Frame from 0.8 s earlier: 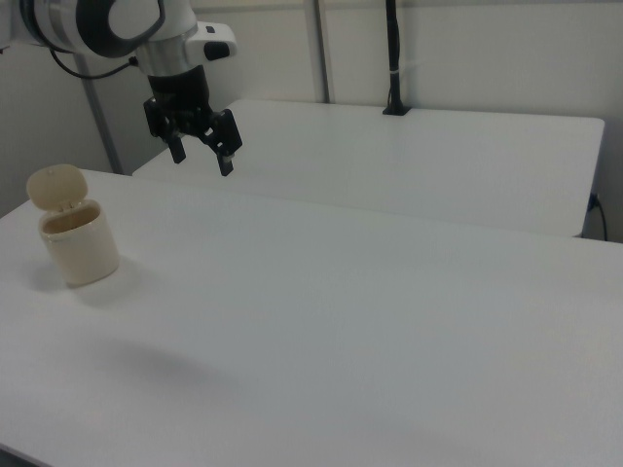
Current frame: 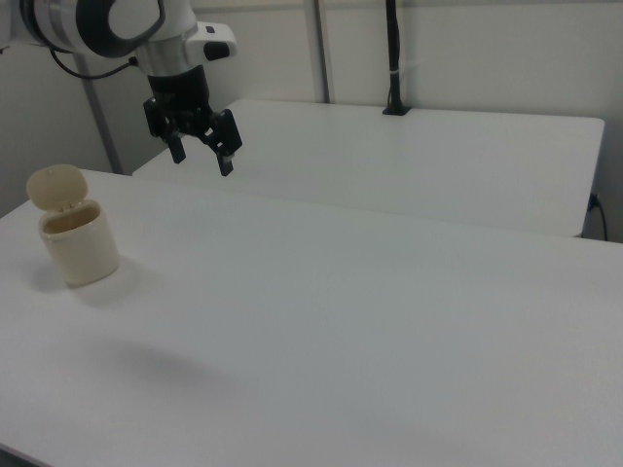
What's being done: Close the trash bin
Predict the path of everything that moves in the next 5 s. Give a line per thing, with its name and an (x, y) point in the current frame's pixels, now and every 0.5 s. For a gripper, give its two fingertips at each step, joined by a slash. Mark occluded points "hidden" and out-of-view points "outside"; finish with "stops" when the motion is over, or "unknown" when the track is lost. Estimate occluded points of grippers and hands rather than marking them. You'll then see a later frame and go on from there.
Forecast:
cream trash bin lid: (57, 188) (57, 188) (57, 188) (57, 188) (57, 188) (57, 188) (57, 188) (58, 190) (60, 195) (63, 200) (66, 209)
gripper: (227, 173)/(184, 162) (225, 172)/(182, 162) (156, 146)/(120, 133) (106, 137)/(83, 116) (64, 135)/(59, 129) (45, 147)/(45, 147) (53, 157)/(53, 156) (54, 167)/(54, 167) (52, 175)/(52, 175) (65, 189)/(65, 189) (72, 210)/(72, 210)

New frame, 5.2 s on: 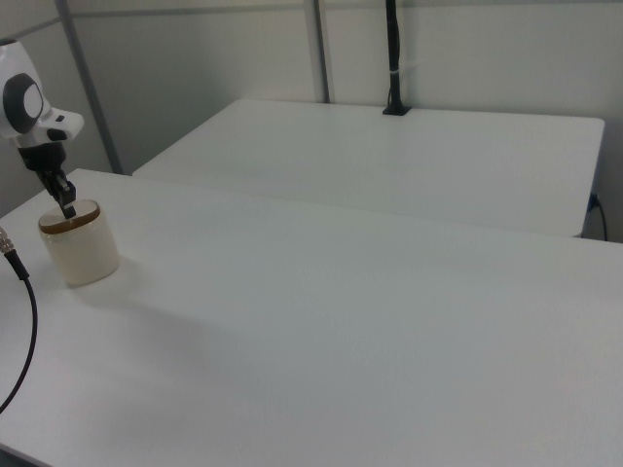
gripper: (72, 215)/(72, 215) (74, 224)/(74, 224) (75, 226)/(75, 226) (76, 226)/(76, 226) (76, 185)/(76, 185) (94, 152)/(94, 152) (156, 159)/(156, 159) (184, 175)/(183, 175) (225, 176)/(208, 173) (239, 172)/(197, 167) (223, 174)/(182, 161)

